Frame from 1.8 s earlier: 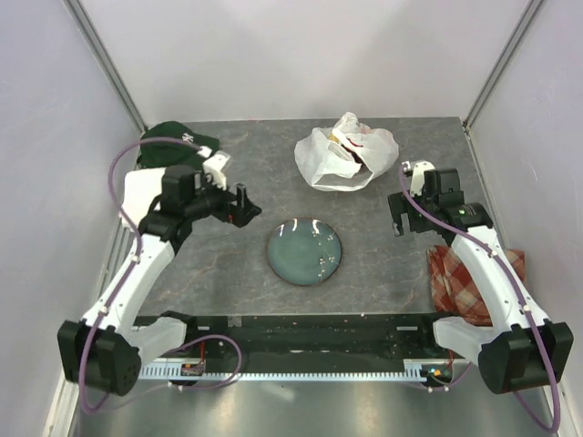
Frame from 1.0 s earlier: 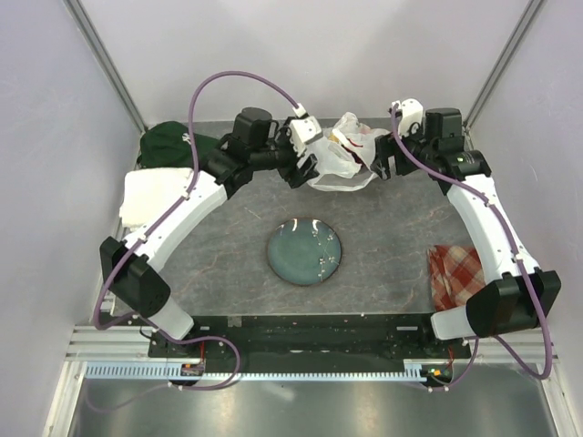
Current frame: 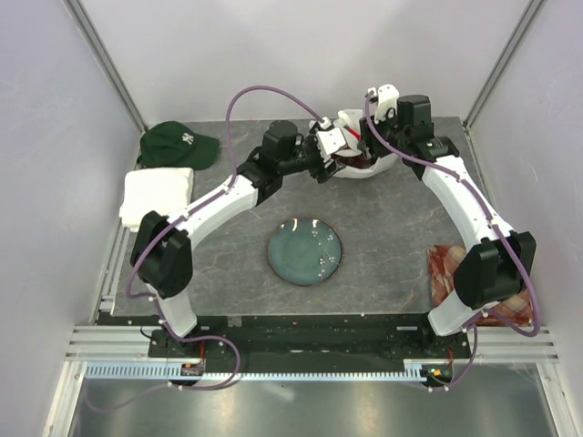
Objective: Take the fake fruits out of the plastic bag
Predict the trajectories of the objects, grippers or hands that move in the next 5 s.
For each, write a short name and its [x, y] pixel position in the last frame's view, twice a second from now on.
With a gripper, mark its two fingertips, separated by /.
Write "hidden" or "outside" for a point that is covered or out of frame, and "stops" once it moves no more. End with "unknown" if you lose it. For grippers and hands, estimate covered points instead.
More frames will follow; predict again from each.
white plastic bag: [357, 147] [355, 147] [352, 145] [352, 147] [353, 153] [352, 155] [345, 152] [335, 163] [330, 169] stops
bunch of dark red grapes: [355, 161] hidden hidden hidden [374, 163] [375, 163] hidden [316, 171] [321, 172] stops
red apple: [353, 135] [356, 135] [359, 137] [359, 138] [356, 139] [356, 142] [354, 141] [340, 153] hidden hidden hidden
robot's left gripper: [337, 143]/[346, 165] [344, 123]/[355, 144] [334, 111]/[334, 111] [294, 150]/[298, 153] [324, 119]/[338, 144] [343, 119]/[348, 148] [336, 130]/[336, 130] [274, 150]/[274, 150] [282, 165]/[282, 165] [280, 154]/[280, 154] [281, 163]/[281, 163]
robot's right gripper: [359, 146]/[373, 139] [377, 137]/[387, 134] [397, 146]/[397, 146] [402, 179]/[417, 176] [395, 155]/[421, 144] [387, 172]/[409, 161] [360, 184]/[372, 174] [333, 166]/[341, 161] [309, 159]/[315, 154] [343, 191]/[348, 187] [329, 181]/[346, 169]

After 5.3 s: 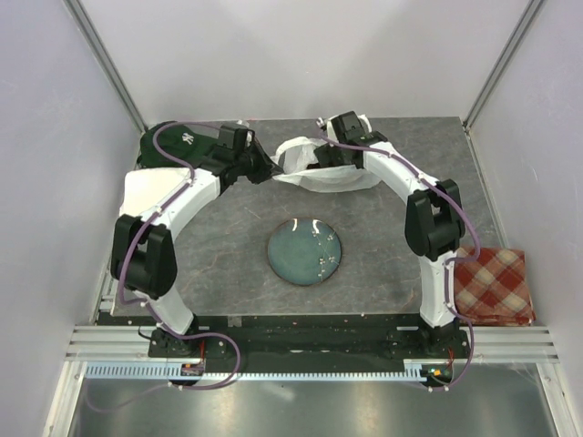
white plastic bag: [330, 165] [333, 162] [342, 164] [351, 169] [351, 169] [352, 166] [352, 163] [351, 159] [349, 160] [345, 162] [345, 163]
bunch of dark red grapes: [320, 167] hidden [336, 156] [350, 157] [343, 161] [333, 155] [321, 182] [308, 218] [299, 234] [297, 250] [296, 255]
robot's left gripper: [282, 171]/[282, 171] [282, 173]/[282, 173] [281, 170]/[281, 170] [284, 165]/[284, 165] [289, 157]/[289, 157] [290, 145]/[290, 145] [286, 139]/[286, 139] [282, 135]/[282, 135] [280, 135]/[280, 135] [276, 137]/[276, 137] [275, 139]/[275, 139]
robot's right gripper: [331, 177]/[355, 165] [330, 169]/[348, 161] [352, 159]/[352, 159] [354, 149]/[354, 149] [346, 120]/[346, 120] [342, 118]/[342, 118] [321, 168]/[321, 168] [301, 202]/[301, 202] [295, 216]/[295, 216] [288, 244]/[288, 243] [291, 254]/[291, 253]

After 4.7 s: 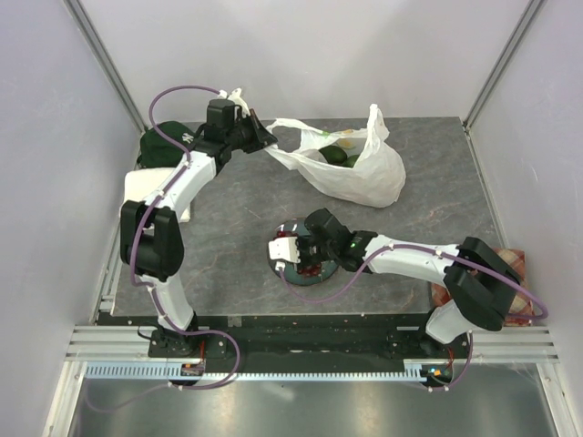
white plastic bag: [345, 163] [345, 163] [345, 163] [345, 163] [345, 163] [345, 166] [345, 172] [347, 174] [351, 171] stops
green avocado: [333, 155] [333, 155] [333, 155] hidden hidden hidden hidden [342, 177] [345, 171] [343, 169] [352, 164]
robot's left gripper: [276, 139]/[276, 139] [275, 139]/[275, 139] [276, 138]/[276, 138] [276, 137]/[276, 137] [277, 136]/[277, 136] [277, 144]/[277, 144] [277, 162]/[277, 162] [290, 183]/[290, 183] [293, 168]/[293, 168] [297, 165]/[297, 165] [297, 168]/[297, 168]
robot's right gripper: [291, 253]/[291, 253] [289, 257]/[289, 257] [281, 271]/[281, 271] [283, 281]/[279, 264] [290, 218]/[291, 198] [297, 154]/[297, 154] [348, 170]/[348, 170] [359, 200]/[375, 189] [352, 182]/[375, 169] [369, 191]/[377, 186] [369, 149]/[369, 149]

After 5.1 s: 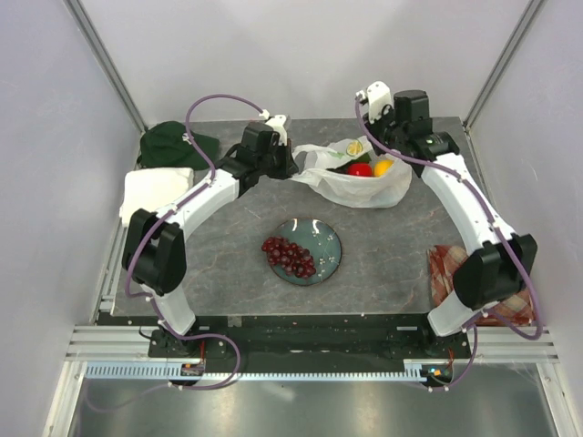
red apple: [360, 172] [360, 174] [357, 178] [360, 181] [360, 180] [358, 171] [364, 152] [369, 137] [348, 190] [335, 244] [332, 257]
green avocado: [354, 163] [353, 165] [346, 177] hidden hidden hidden hidden [358, 160] stops
robot's left gripper: [298, 169]/[298, 169] [294, 171]/[305, 173] [293, 166]/[313, 171] [306, 174]/[306, 174] [305, 177]/[305, 177] [305, 179]/[305, 179] [305, 179]/[305, 179] [305, 179]/[305, 179] [304, 174]/[304, 174] [305, 163]/[305, 163] [305, 163]/[305, 163]
robot's right gripper: [369, 138]/[369, 138] [364, 160]/[371, 154] [374, 212]/[384, 203] [355, 192]/[378, 178] [349, 192]/[371, 180] [347, 183]/[370, 172] [347, 179]/[367, 169] [360, 133]/[385, 120] [343, 195]/[358, 174] [332, 265]/[333, 240] [325, 271]/[323, 247]

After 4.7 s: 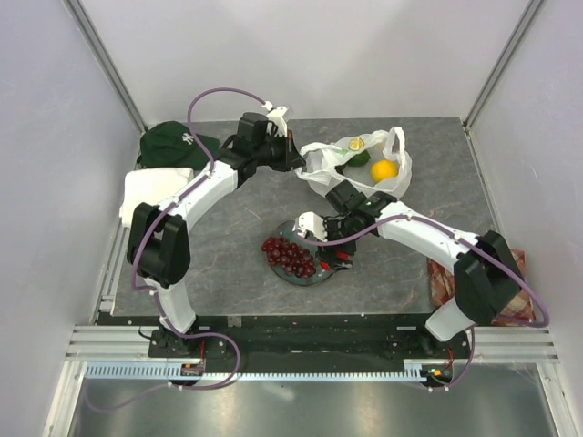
red apple: [333, 259] [331, 257] [330, 255] [324, 250] [314, 235] stops
yellow-orange round fruit: [384, 171] [384, 171] [384, 171] [384, 171] hidden [382, 173] hidden hidden [382, 158] [377, 156] [375, 152]
robot's left gripper: [305, 163]/[305, 163] [305, 162]/[305, 162] [307, 163]/[307, 163] [310, 158]/[310, 158] [312, 158]/[312, 158] [311, 168]/[311, 168] [304, 181]/[304, 181] [308, 185]/[308, 185] stops
robot's right gripper: [332, 270]/[330, 246] [324, 270]/[323, 246] [325, 270]/[324, 242] [328, 258]/[328, 227] [337, 171]/[343, 156] [350, 177]/[350, 177] [393, 187]/[400, 181] [374, 184]/[396, 171] [374, 187]/[396, 175] [366, 170]/[389, 159] [363, 164]/[386, 154]

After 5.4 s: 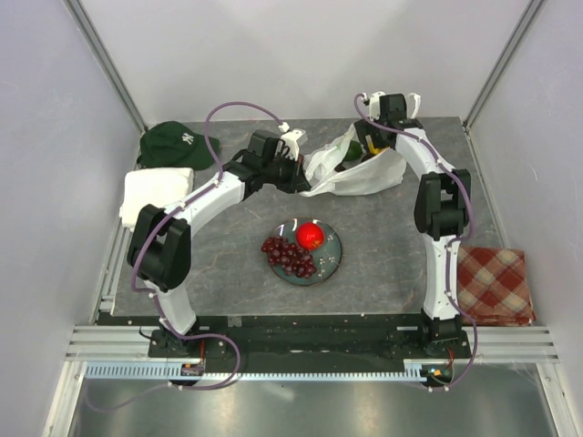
white plastic bag: [360, 158] [360, 159] [361, 159] [359, 154] [361, 150] [362, 150] [362, 150] [362, 150] [360, 152] [354, 165] [351, 172]
yellow-orange round fruit: [375, 144] [376, 135] [378, 112] [366, 144] [341, 246] [325, 264] [324, 263] stops
robot's left gripper: [310, 188]/[310, 188] [310, 188]/[310, 188] [310, 185]/[310, 185] [305, 169]/[305, 169] [303, 156]/[303, 156] [302, 158]/[302, 158] [301, 160]/[301, 160] [303, 159]/[303, 159] [303, 155]/[303, 155] [298, 159]/[298, 159] [287, 182]/[287, 182]
robot's right gripper: [366, 148]/[390, 139] [370, 154]/[387, 147] [373, 120]/[394, 112] [362, 161]/[379, 149] [348, 259]/[351, 238] [334, 275]/[335, 256] [329, 275]/[331, 250] [343, 260]/[344, 233] [351, 138]/[356, 130] [369, 166]/[369, 166] [369, 170]/[387, 156]

